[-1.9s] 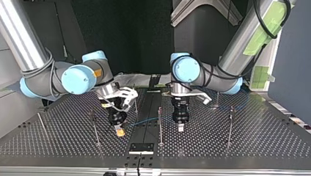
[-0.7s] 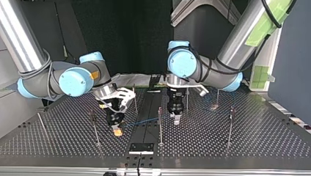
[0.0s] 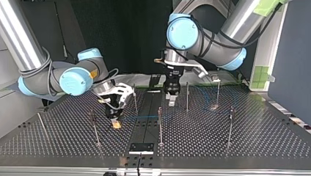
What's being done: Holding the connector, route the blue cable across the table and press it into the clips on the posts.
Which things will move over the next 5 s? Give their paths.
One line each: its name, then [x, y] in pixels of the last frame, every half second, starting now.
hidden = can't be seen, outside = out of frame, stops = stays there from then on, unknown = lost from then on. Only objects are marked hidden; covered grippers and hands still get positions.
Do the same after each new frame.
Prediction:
blue cable with connector: [185, 102] [182, 101] [180, 101] [179, 101] [178, 101] [178, 101] [178, 101] [178, 101] [178, 100] [178, 98] [178, 96]
robot's left gripper: [170, 101] [160, 90] [143, 87] [141, 98] [138, 106] [142, 117] [146, 121] [144, 123] [142, 119] [142, 110] [144, 103]
robot's right gripper: [119, 121] [115, 115] [109, 116] [106, 114] [103, 113] [103, 113] [103, 113] [102, 113] [102, 113] [105, 107] [106, 99]

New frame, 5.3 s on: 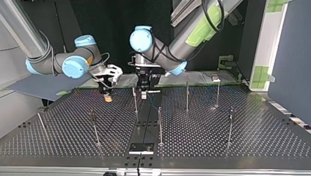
blue cable with connector: [178, 95] [178, 93] [178, 93] [177, 94] [176, 95] [174, 97] [173, 97] [172, 97] stops
robot's left gripper: [144, 98] [148, 85] [149, 78] [146, 87] [146, 93] [149, 101] [151, 104] [148, 100] [140, 92] [132, 79] [119, 72]
robot's right gripper: [111, 96] [110, 92] [110, 91] [108, 91] [104, 92] [100, 94] [95, 98] [94, 99] [90, 97] [88, 96] [87, 96]

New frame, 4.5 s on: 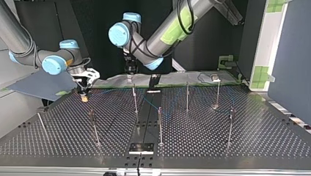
blue cable with connector: [170, 97] [170, 97] [170, 97] [170, 97] [170, 97] [170, 97] [170, 97] [169, 97] [166, 98] [164, 98] [162, 98]
robot's left gripper: [131, 79] [119, 72] [120, 77] [118, 82] [118, 88] [120, 90] [119, 89] [115, 91] [110, 94] [108, 97] [104, 98]
robot's right gripper: [88, 96] [87, 96] [87, 96] [87, 96] [87, 96] [88, 96] [88, 96] [87, 100] [78, 110] [69, 114] [65, 115]

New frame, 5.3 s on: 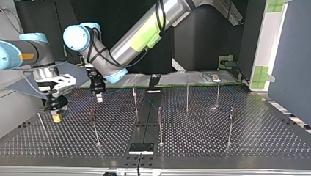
robot's left gripper: [100, 101] [103, 104] [108, 108] [110, 113] [119, 122] [115, 121] [116, 117] [109, 112] [101, 97] [102, 88] [102, 85]
robot's right gripper: [63, 115] [67, 113] [70, 113] [70, 114] [69, 117] stops

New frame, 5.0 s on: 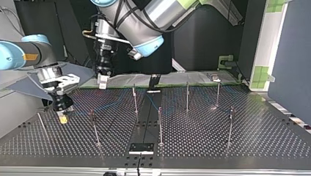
robot's left gripper: [102, 85] [117, 82] [127, 80] [148, 84] [162, 87] [166, 82] [168, 72] [172, 63] [176, 57] stops

